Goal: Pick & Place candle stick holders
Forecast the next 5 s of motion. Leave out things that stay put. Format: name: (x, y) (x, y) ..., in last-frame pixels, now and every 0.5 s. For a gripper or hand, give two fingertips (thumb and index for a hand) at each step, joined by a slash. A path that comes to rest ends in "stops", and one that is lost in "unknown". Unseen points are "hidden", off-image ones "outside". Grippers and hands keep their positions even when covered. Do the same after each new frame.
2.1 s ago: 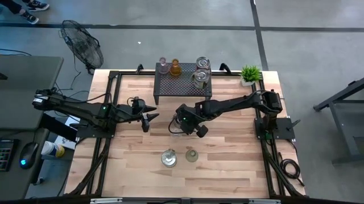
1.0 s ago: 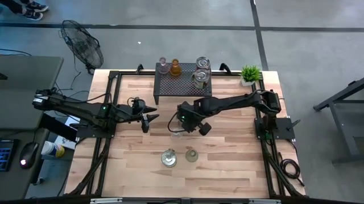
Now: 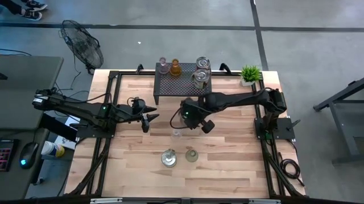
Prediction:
tin can with reddish label: (184, 117) (183, 107) (185, 85) (184, 75) (187, 67) (188, 63) (188, 65) stops
human hand: outside outside outside outside outside (214, 199)/(222, 201) (212, 193)/(221, 194) (212, 192)/(221, 193) (213, 191)/(221, 193) outside outside
robot's right gripper: (192, 119)/(192, 119) (190, 109)/(190, 109) (190, 89)/(190, 89) (189, 81)/(189, 81) (190, 73)/(190, 73) (191, 67)/(191, 67) (191, 65)/(191, 65) (191, 64)/(191, 64) (191, 64)/(191, 64) (196, 67)/(195, 62) (211, 85)/(211, 77)

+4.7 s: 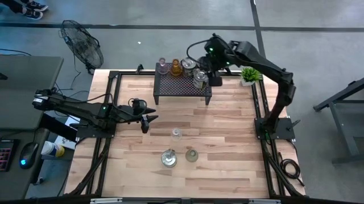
robot's left gripper: (156, 110)/(158, 115) (156, 109)/(158, 114) (156, 108)/(159, 114) (165, 109)/(167, 113) (168, 111)/(172, 115) (170, 120)/(174, 122) (172, 126)/(177, 128) (171, 128)/(176, 130) (171, 128)/(176, 131) (171, 130)/(176, 133) (173, 132)/(174, 133)
robot's right gripper: (204, 74)/(203, 66) (217, 91)/(216, 84) (215, 103)/(216, 96) (213, 107)/(215, 101) (213, 111)/(215, 104) (213, 113)/(214, 106) stops

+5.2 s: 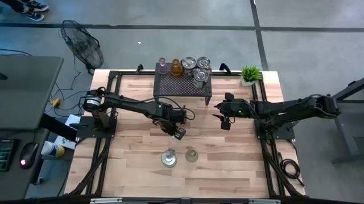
clear glass candlestick holder: (175, 138) (175, 137) (175, 136) (176, 132) (173, 125) (170, 113) (167, 100) (163, 86) (162, 81) (162, 79) (162, 78)
robot's left gripper: (173, 133)/(174, 133) (173, 132)/(174, 132) (173, 131)/(174, 132) (175, 128)/(175, 128) (172, 120)/(172, 120) (169, 108)/(169, 109) (165, 95)/(166, 95) (160, 81)/(161, 81) (158, 73)/(159, 73) stops

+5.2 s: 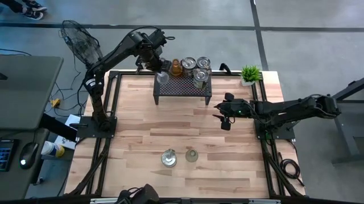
robot's left gripper: (159, 72)/(160, 72) (160, 73)/(161, 73) (160, 73)/(161, 73) (159, 73)/(160, 74) (160, 71)/(162, 72) (161, 71)/(163, 71) (161, 71)/(163, 72) (160, 71)/(166, 72) (158, 64)/(164, 66) (159, 65)/(165, 68) (167, 78)/(172, 82)

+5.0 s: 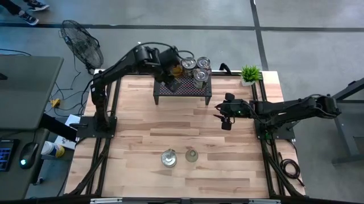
silver tin can with pale label: (169, 158) (169, 158) (169, 158) (169, 158) (169, 158) (169, 159) (169, 159) (169, 159) (169, 159) (169, 159) (174, 151)
robot's left gripper: (167, 78)/(172, 82) (172, 98)/(176, 105) (159, 132)/(165, 137) (161, 147)/(168, 151) (159, 150)/(165, 154) (158, 152)/(164, 155) (158, 150)/(164, 155) (160, 152)/(164, 155) (162, 154)/(162, 154) (162, 154)/(162, 154) (168, 142)/(168, 142)

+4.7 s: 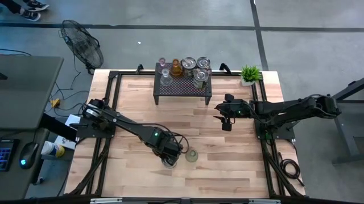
silver tin can with pale label: (169, 159) (177, 146) (184, 134) (189, 127) stops
robot's left gripper: (163, 152)/(163, 152) (173, 133)/(173, 133) (183, 119)/(183, 119) (184, 120)/(184, 120) (184, 120)/(185, 121) (183, 120)/(186, 122) (184, 119)/(187, 121) (178, 112)/(181, 115) (173, 109)/(176, 112) (173, 110)/(175, 113) (170, 109)/(171, 112)
robot's right gripper: (213, 116)/(214, 109) (214, 116)/(214, 109) (214, 116)/(215, 109) (214, 116)/(215, 109) (214, 117)/(215, 110) (214, 118)/(215, 111) (214, 117)/(215, 110) (214, 120)/(214, 112) (213, 120)/(213, 112) (214, 123)/(212, 115) (210, 133)/(206, 127)

